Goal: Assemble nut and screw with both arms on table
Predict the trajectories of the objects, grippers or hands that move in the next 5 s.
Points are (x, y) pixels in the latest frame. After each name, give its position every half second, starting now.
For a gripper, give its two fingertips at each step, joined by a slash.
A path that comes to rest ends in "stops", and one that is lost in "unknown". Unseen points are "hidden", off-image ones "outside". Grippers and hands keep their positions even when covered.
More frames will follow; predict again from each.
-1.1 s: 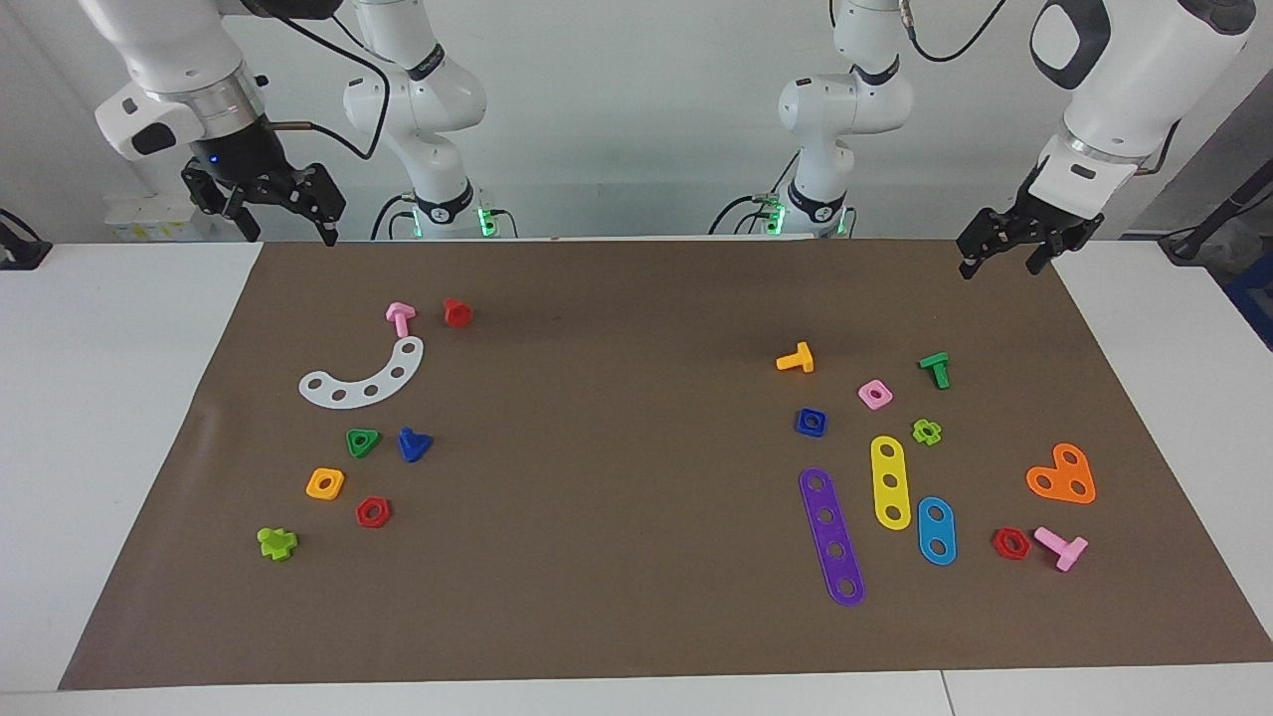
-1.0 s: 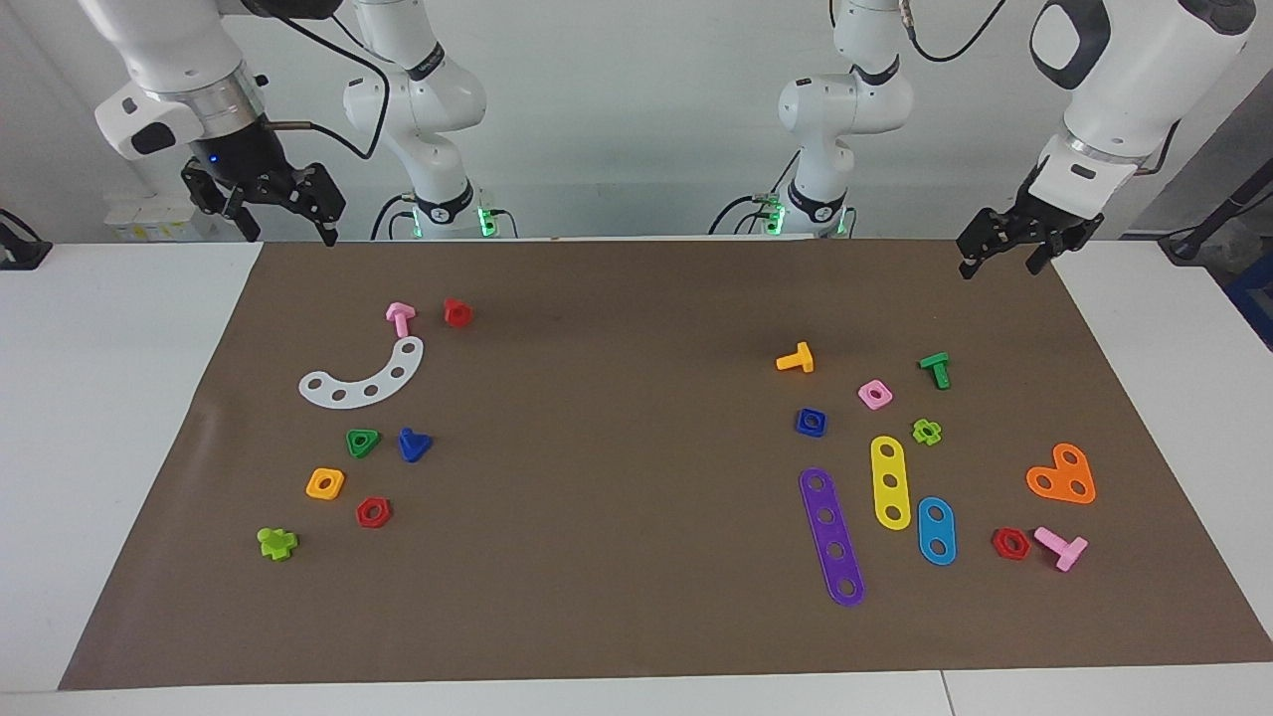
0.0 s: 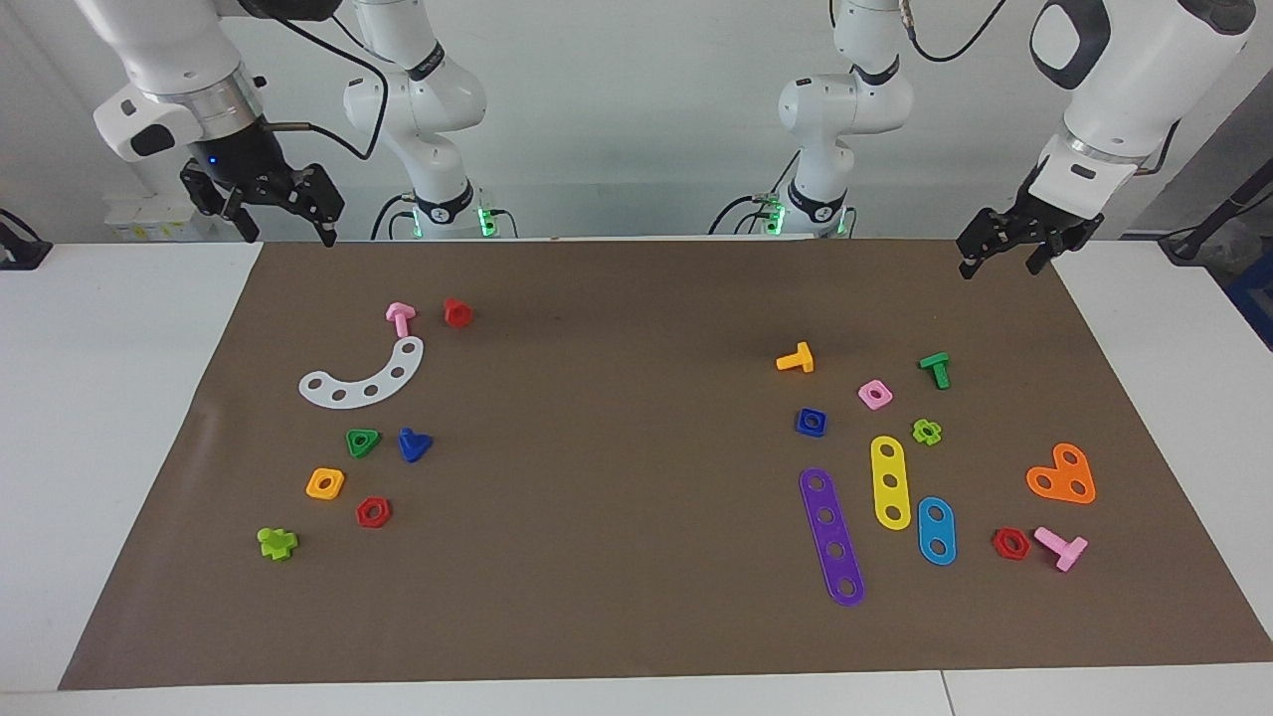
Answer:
blue triangular-head screw: (414, 445) (414, 445) (414, 445) (414, 445) (412, 445) (409, 446) (418, 438) (503, 399) (631, 409) (672, 426) (672, 431)
robot's left gripper: (970, 272)/(1033, 267) (970, 272)/(1033, 267) (970, 272)/(1033, 267) (970, 272)/(1033, 267) (967, 270)/(1030, 266) (964, 270)/(1027, 265) (911, 284)/(974, 285) (828, 367)/(881, 374) (805, 386)/(853, 399) (787, 409)/(829, 425) (792, 413)/(833, 431)
robot's right gripper: (255, 237)/(328, 241) (284, 322)/(354, 318) (345, 410)/(406, 400) (381, 444)/(431, 434) (394, 443)/(421, 437) (402, 444)/(413, 442) (395, 438)/(407, 436) (498, 389)/(511, 388) (625, 409)/(637, 409) (672, 426)/(683, 426) (667, 428)/(678, 428)

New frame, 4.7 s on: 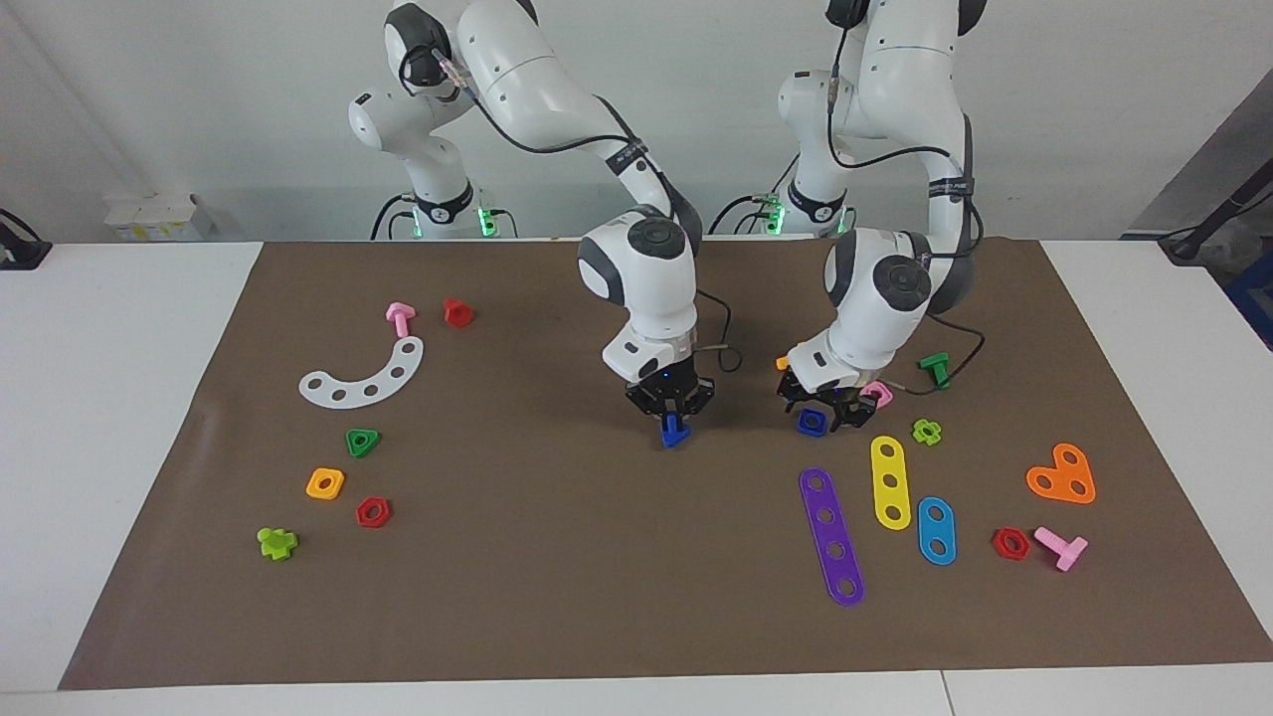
blue square nut: (812, 422) (812, 422) (812, 422) (812, 422) (785, 418) (701, 409) (680, 412) (675, 416) stops
robot's left gripper: (791, 410)/(832, 427) (791, 415)/(832, 433) (793, 415)/(830, 433) (798, 418)/(824, 431) (789, 419)/(815, 425) (683, 408)/(710, 408) (662, 415)/(688, 415) (662, 420)/(688, 419) (658, 421)/(686, 421) (680, 431)/(734, 427) (894, 422)/(952, 422)
robot's right gripper: (667, 428)/(679, 428) (665, 427)/(683, 427) (573, 398)/(635, 404) (343, 340)/(411, 348) (256, 291)/(322, 296) (208, 267)/(280, 271) (202, 233)/(278, 237) stops

